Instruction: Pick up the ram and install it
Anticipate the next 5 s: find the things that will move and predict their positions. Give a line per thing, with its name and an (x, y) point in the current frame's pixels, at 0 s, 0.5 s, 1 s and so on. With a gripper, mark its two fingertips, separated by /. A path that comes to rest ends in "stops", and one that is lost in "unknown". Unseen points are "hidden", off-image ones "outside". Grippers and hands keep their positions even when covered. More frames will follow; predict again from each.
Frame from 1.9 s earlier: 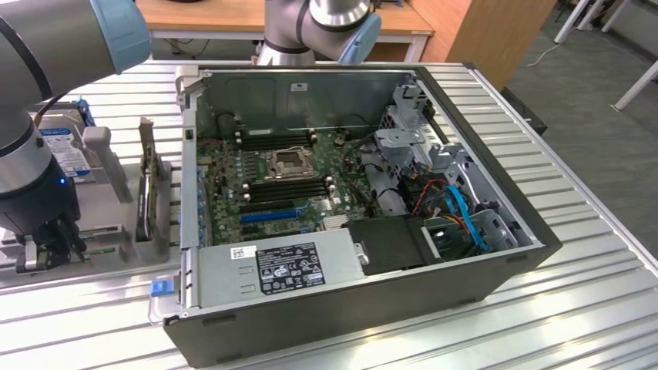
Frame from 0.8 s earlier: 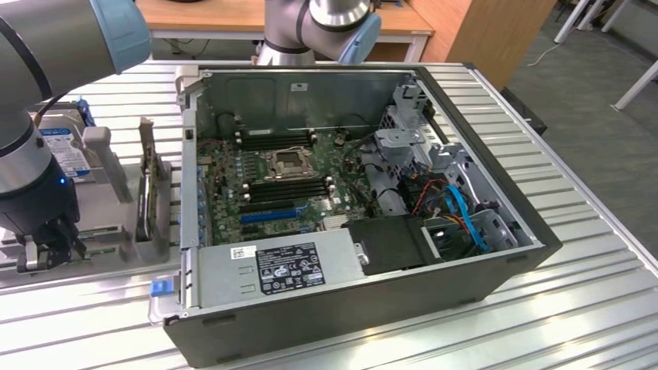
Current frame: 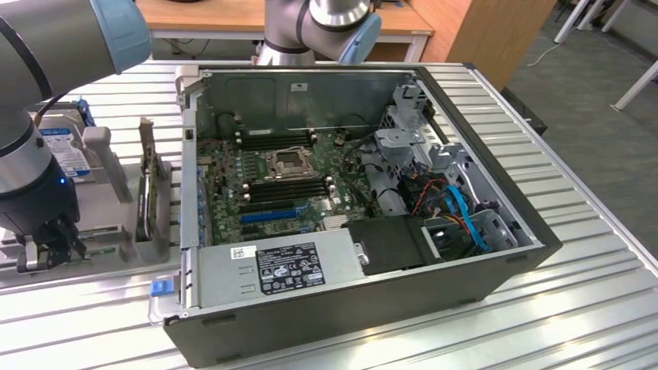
green RAM stick: (61, 260) (60, 260) (60, 260) (60, 259) (60, 259) (60, 258) (58, 257) (57, 255) (54, 251) (51, 248) (48, 244)
black two-finger gripper: (74, 258)/(73, 255) (74, 257)/(72, 254) (73, 257)/(72, 254) (72, 256)/(71, 253) (72, 256)/(71, 253) (72, 255)/(71, 252) (71, 254)/(70, 251) (69, 252)/(68, 249) (66, 248)/(65, 245) (63, 244)/(62, 241) (60, 240)/(59, 237)

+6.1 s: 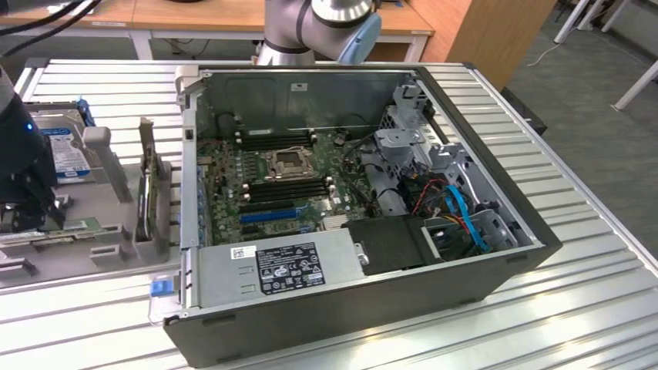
green RAM stick: (40, 234) (36, 226) (32, 220) (28, 214) (24, 208) (21, 203) (17, 197) (12, 190) (8, 184) (5, 178) (3, 174)
black two-finger gripper: (52, 229)/(51, 226) (47, 221)/(46, 218) (43, 214)/(42, 211) (39, 209)/(38, 206) (35, 203)/(34, 200) (30, 197)/(29, 194) (26, 191)/(25, 188) (22, 184)/(21, 181) (18, 178)/(17, 174) (14, 172)/(13, 169) (10, 167)/(9, 164)

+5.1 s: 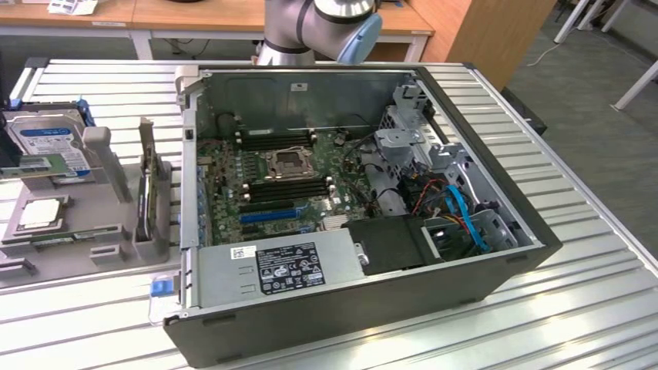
green RAM stick: (2, 173) (1, 171) (2, 169) (8, 167) (16, 165) (31, 164) (44, 162) (58, 161) (71, 159) (89, 158) (107, 156)
black two-finger gripper: (9, 166)/(8, 163) (7, 165)/(6, 161) (9, 163)/(8, 160) (20, 162)/(19, 159) (34, 160)/(33, 157) (49, 159)/(48, 156) (65, 158)/(64, 155) (80, 157)/(79, 154) (96, 156)/(95, 153) (113, 155)/(112, 152) (131, 153)/(130, 150)

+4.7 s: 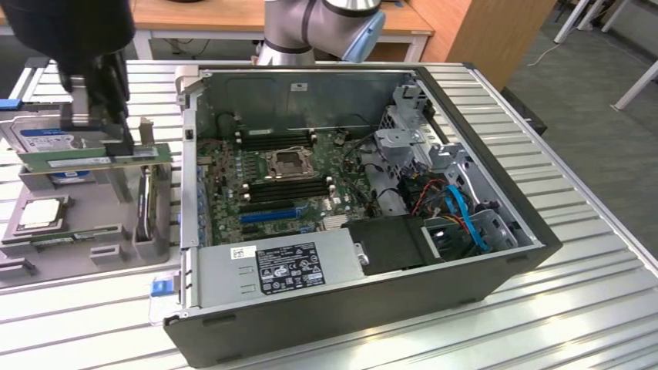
green RAM stick: (97, 157) (115, 156) (132, 155) (149, 153) (165, 152) (181, 152) (197, 151) (213, 150) (229, 149) (243, 148) (256, 147)
black two-finger gripper: (120, 154)/(119, 151) (138, 153)/(137, 150) (156, 152)/(155, 149) (172, 151)/(171, 148) (188, 150)/(188, 147) (204, 149)/(204, 146) (220, 148)/(220, 145) (237, 147)/(237, 144) (253, 145)/(253, 142) (269, 144)/(269, 141) (284, 144)/(284, 141)

